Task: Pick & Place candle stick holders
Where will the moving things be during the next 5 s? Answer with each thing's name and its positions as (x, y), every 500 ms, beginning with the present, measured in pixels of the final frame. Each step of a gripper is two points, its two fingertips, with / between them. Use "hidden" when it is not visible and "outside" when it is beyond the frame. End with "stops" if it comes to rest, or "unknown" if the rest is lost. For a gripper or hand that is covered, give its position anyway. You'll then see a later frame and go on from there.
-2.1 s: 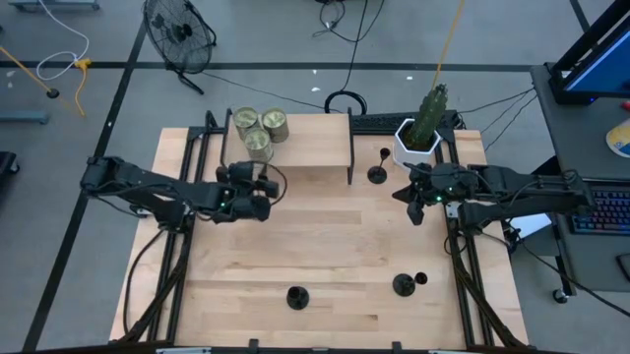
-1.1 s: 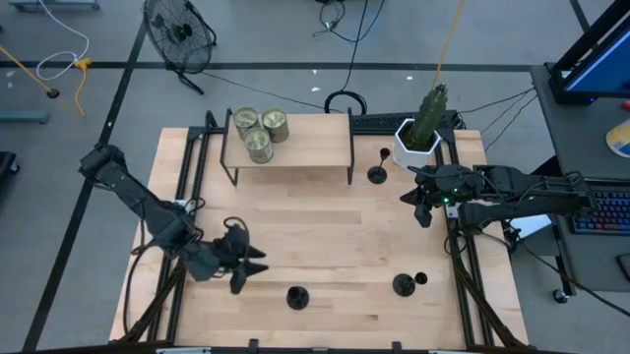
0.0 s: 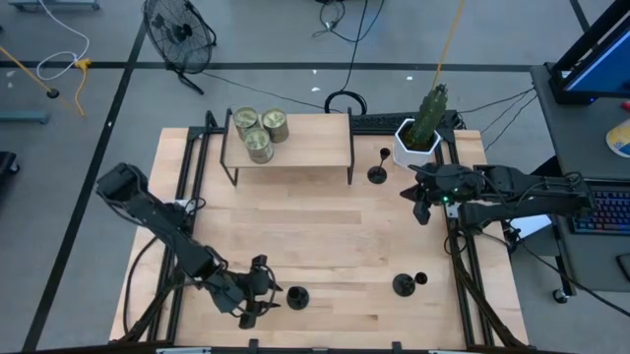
robot's left gripper: (283, 292)/(281, 307) (286, 286)/(285, 301) (287, 287)/(286, 302) (292, 281)/(291, 296) (293, 280)/(292, 294) (289, 290)/(287, 304) (287, 281)/(288, 299) (287, 286)/(286, 310) (289, 286)/(286, 311) stops
robot's right gripper: (400, 192)/(400, 192) (405, 190)/(405, 190) (412, 187)/(412, 187) stops

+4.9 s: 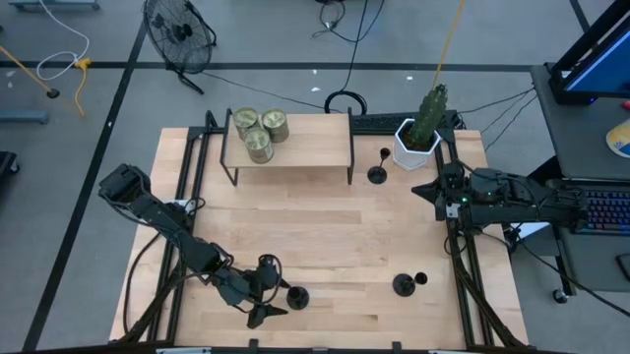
robot's left gripper: (292, 288)/(289, 313) (293, 284)/(290, 310) (295, 280)/(293, 305) (296, 271)/(295, 297) (298, 280)/(297, 305) (300, 280)/(300, 305) (303, 281)/(302, 306) (303, 282)/(302, 307) (304, 278)/(303, 303) (304, 286)/(304, 297) (309, 288)/(309, 292)

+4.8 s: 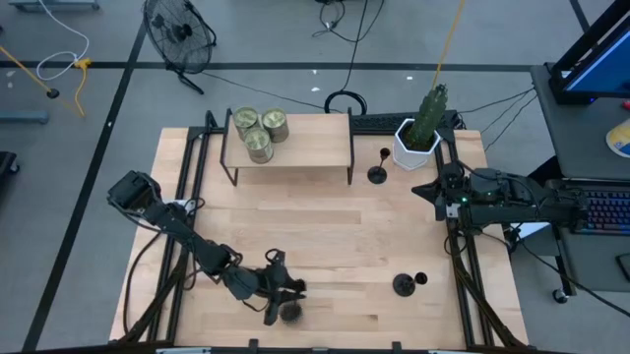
black candlestick holder: (293, 302) (303, 287) (317, 265) (335, 208) (330, 148) (316, 108) (321, 107) (319, 111) (316, 112) stops
robot's left gripper: (307, 291)/(306, 297) (313, 281)/(313, 284) (328, 254)/(328, 256) (345, 196)/(347, 198) (336, 132)/(338, 134) (319, 90)/(321, 91) (325, 89)/(327, 89) (321, 94)/(323, 94) (318, 94)/(320, 95) stops

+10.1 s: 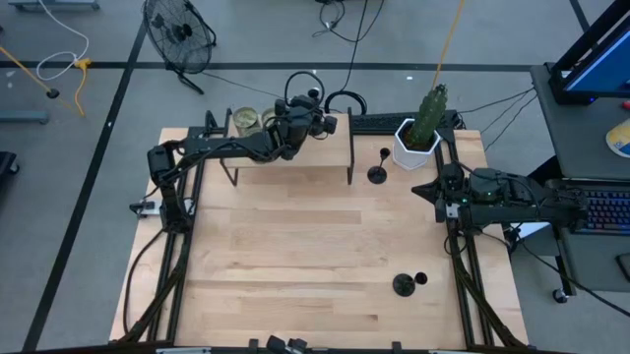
robot's left gripper: (312, 96)/(318, 98) (309, 95)/(322, 100) (311, 95)/(325, 101) (308, 96)/(323, 102) (304, 95)/(319, 101) (303, 96)/(318, 102) (302, 98)/(318, 105) (295, 110)/(312, 119) (300, 139)/(315, 151) (294, 149)/(306, 162) (271, 148)/(280, 160)
robot's right gripper: (412, 188)/(412, 188) (412, 188)/(412, 188) (412, 188)/(412, 188) (412, 188)/(412, 188) (412, 188)/(412, 188) (412, 188)/(412, 188) (412, 188)/(412, 188) (412, 188)/(412, 188) (400, 187)/(400, 187) (391, 178)/(391, 178) (389, 164)/(390, 162)

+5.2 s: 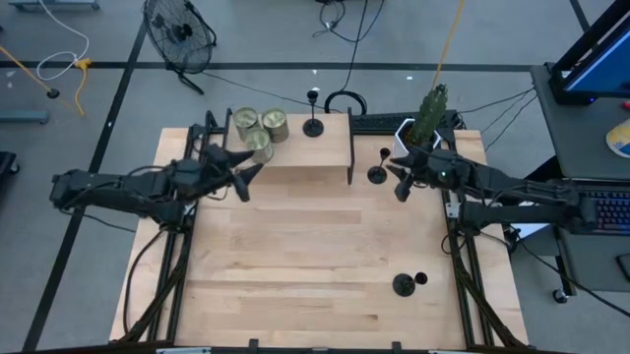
black candlestick holder: (379, 167) (379, 167) (379, 167) (379, 167) (379, 167) (379, 167) (378, 163) (379, 155) (380, 148) (372, 133) (365, 118)
robot's left gripper: (257, 151)/(265, 162) (240, 160)/(247, 170) (237, 167)/(244, 177) (240, 174)/(246, 184) stops
robot's right gripper: (386, 162)/(390, 157) (380, 163)/(385, 153) (380, 160)/(385, 150) (377, 164)/(381, 153) (379, 157)/(382, 150) (378, 151)/(379, 150) (380, 152)/(380, 152) (382, 145)/(382, 145) (391, 138)/(391, 138) (396, 125)/(396, 125) (400, 103)/(400, 103)

